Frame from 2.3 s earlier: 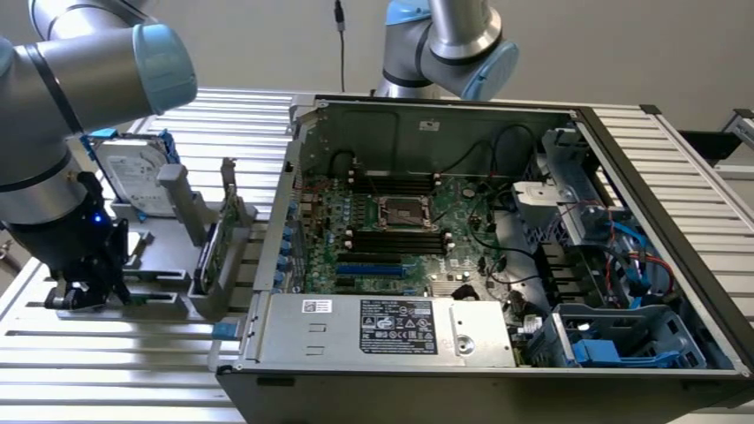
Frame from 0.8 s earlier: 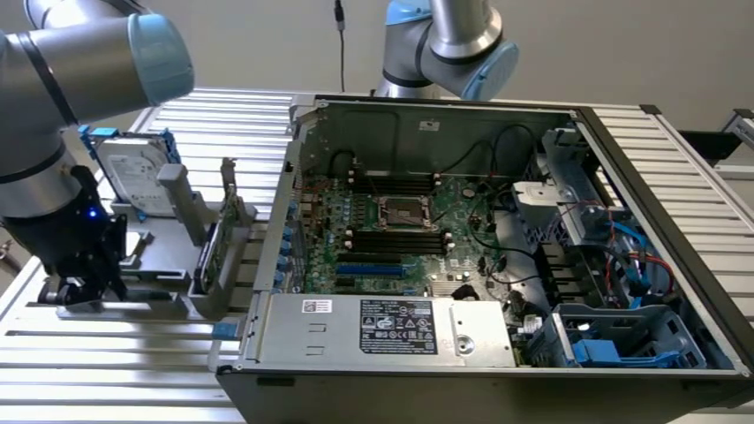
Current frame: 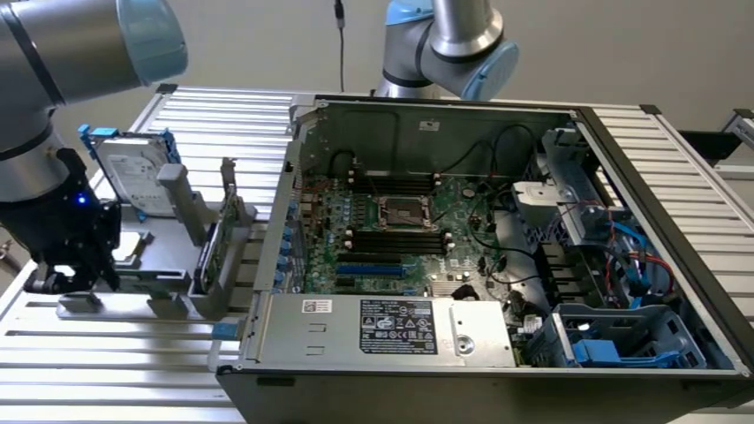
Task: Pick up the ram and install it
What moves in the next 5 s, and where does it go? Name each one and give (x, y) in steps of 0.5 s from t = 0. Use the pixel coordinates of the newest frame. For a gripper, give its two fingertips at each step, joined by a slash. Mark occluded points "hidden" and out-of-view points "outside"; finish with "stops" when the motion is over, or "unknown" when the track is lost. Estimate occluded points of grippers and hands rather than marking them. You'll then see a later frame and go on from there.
green RAM stick: (106, 285) (102, 277) (95, 267) (95, 256) (102, 243) (113, 230) (126, 216) (139, 202) (153, 188) (166, 174) (190, 169)
gripper: (109, 286)/(108, 289) (103, 277)/(101, 280) (96, 266)/(94, 269) (93, 254)/(91, 257) (100, 242)/(98, 245) (113, 228)/(111, 231) (126, 213)/(124, 216) (138, 197)/(136, 200) (152, 180)/(150, 183) (172, 170)/(170, 172) (197, 166)/(195, 169)

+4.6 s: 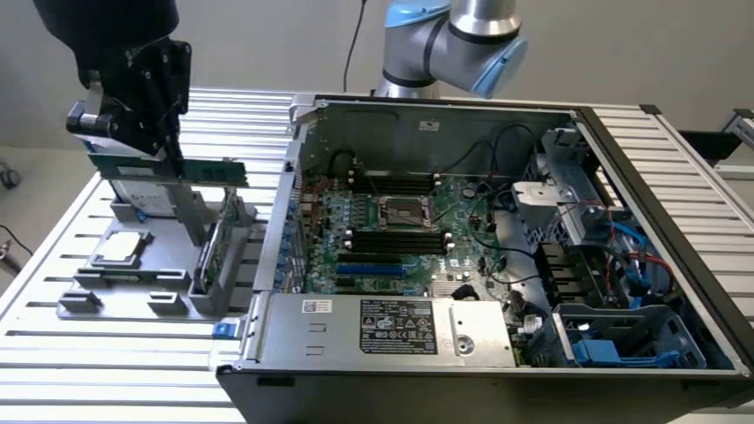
green RAM stick: (168, 171) (195, 169) (221, 167) (247, 164) (271, 160) (295, 157) (316, 154) (337, 153) (356, 153) (376, 154) (392, 157)
gripper: (177, 168)/(175, 171) (202, 166)/(200, 169) (228, 165)/(227, 168) (254, 162)/(253, 165) (277, 159)/(276, 161) (299, 155)/(298, 158) (321, 153)/(320, 155) (340, 152)/(340, 155) (358, 152)/(358, 155) (378, 154)/(378, 156) (393, 157)/(393, 160)

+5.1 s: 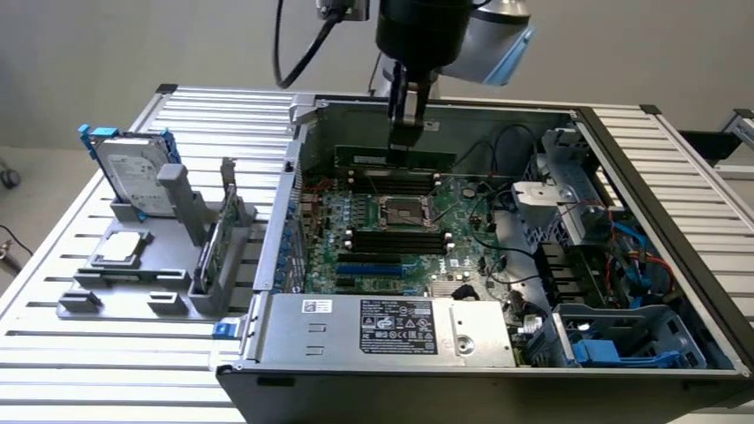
green RAM stick: (395, 158) (400, 163) (404, 167) (407, 172) (408, 176) (409, 180) (409, 183) (408, 185) (406, 186) stops
gripper: (396, 158)/(396, 161) (402, 163)/(402, 165) (404, 167)/(404, 170) (407, 171)/(407, 174) (409, 176)/(409, 178) (409, 180)/(409, 183) (409, 183)/(409, 186) (409, 183)/(409, 186) stops

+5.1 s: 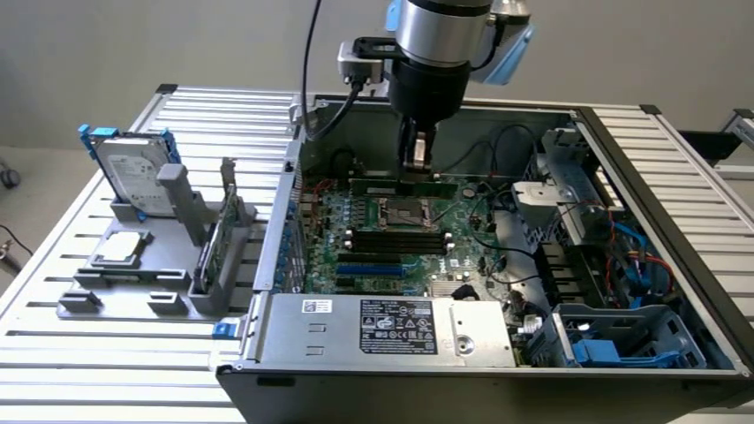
green RAM stick: (403, 190) (401, 194) (399, 199) (400, 205) (402, 212) (404, 218) (404, 224) (403, 227) (402, 229) stops
gripper: (403, 189)/(403, 191) (399, 194)/(399, 196) (399, 199)/(399, 201) (400, 205)/(400, 207) (403, 212)/(403, 214) (404, 218)/(404, 220) (404, 223)/(404, 225) (403, 228)/(403, 230) stops

